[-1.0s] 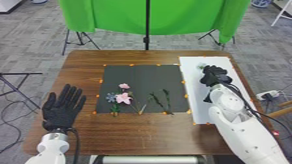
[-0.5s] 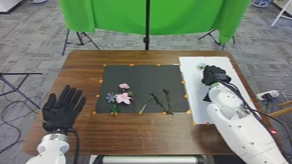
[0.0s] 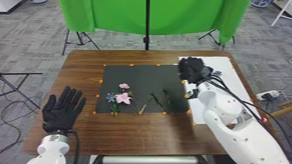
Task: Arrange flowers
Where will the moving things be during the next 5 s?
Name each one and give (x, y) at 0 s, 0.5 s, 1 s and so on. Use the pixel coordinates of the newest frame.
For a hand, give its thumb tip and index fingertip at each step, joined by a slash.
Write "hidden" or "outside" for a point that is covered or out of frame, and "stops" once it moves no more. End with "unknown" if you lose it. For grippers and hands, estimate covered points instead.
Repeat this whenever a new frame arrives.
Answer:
left robot hand: (53, 96)/(68, 87) (60, 96)/(74, 88) (63, 92)/(79, 84) (64, 92)/(80, 85) (64, 93)/(80, 85) (63, 94)/(78, 86) (62, 94)/(77, 86) (60, 95)/(75, 87) stops
right robot hand: (180, 76)/(180, 67) (144, 88)/(143, 78) (139, 98)/(138, 91) (139, 98)/(138, 90) (146, 93)/(145, 83) (164, 79)/(162, 67) (184, 77)/(183, 66) (205, 77)/(206, 68) (206, 78)/(208, 69) (179, 77)/(178, 68) (162, 85)/(159, 76)

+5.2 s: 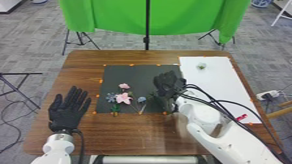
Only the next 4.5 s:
pale mint flower head: (201, 67) (201, 67) (201, 67) hidden (201, 67) hidden hidden (175, 89) (175, 92) (175, 94)
left robot hand: (59, 95)/(74, 87) (58, 95)/(74, 87) (58, 95)/(74, 86) (59, 94)/(74, 85) (59, 94)/(74, 85) (58, 94)/(73, 85) (56, 94)/(72, 85) (53, 95)/(69, 86) stops
right robot hand: (157, 91)/(155, 82) (159, 95)/(156, 86) (167, 89)/(165, 78) (193, 69)/(193, 57) (199, 71)/(199, 62) (195, 73)/(195, 64) (186, 76)/(187, 68) (173, 91)/(173, 83) (172, 94)/(171, 87) (177, 88)/(181, 77)

